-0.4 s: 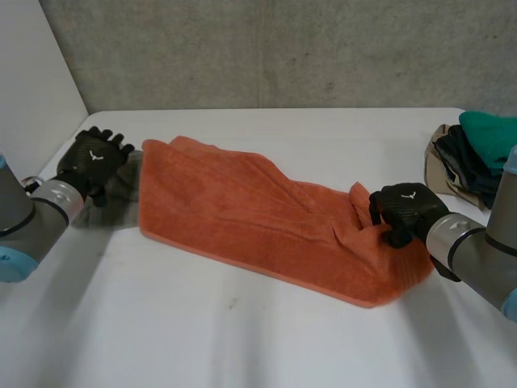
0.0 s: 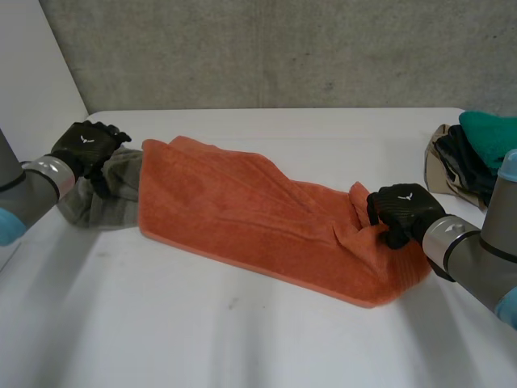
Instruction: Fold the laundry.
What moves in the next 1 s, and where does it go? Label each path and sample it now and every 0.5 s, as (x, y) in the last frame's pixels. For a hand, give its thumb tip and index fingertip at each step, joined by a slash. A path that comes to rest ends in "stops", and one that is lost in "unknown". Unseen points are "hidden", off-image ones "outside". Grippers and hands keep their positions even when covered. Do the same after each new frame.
orange towel: (275, 220) (272, 220) (262, 220)
grey towel: (111, 189) (102, 186) (53, 186)
left robot hand: (105, 195)/(129, 139) (89, 172)/(97, 145) (31, 132)/(28, 109)
right robot hand: (382, 238)/(373, 224) (380, 241)/(372, 227) (372, 245)/(362, 232)

